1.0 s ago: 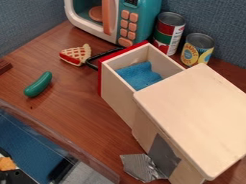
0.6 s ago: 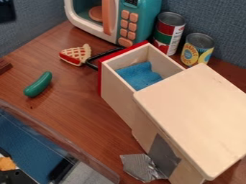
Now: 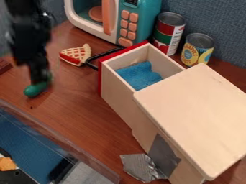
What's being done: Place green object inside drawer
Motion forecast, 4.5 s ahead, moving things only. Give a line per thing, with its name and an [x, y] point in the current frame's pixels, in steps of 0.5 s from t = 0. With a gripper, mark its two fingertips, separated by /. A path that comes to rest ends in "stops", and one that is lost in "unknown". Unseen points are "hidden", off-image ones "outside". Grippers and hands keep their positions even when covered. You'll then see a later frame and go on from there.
green toy cucumber: [39, 85] [39, 85] [39, 85] [39, 85] [37, 83] [44, 58] [59, 21] [80, 36] [102, 51] [119, 63]
black robot gripper: [20, 65]/[38, 83] [27, 73]/[44, 88] [23, 68]/[43, 81] [22, 79]/[39, 91] [20, 84]/[32, 94] [27, 64]/[37, 71] [41, 28]/[52, 35] [61, 41]/[71, 47] [81, 53]/[91, 59] [97, 62]/[107, 68]

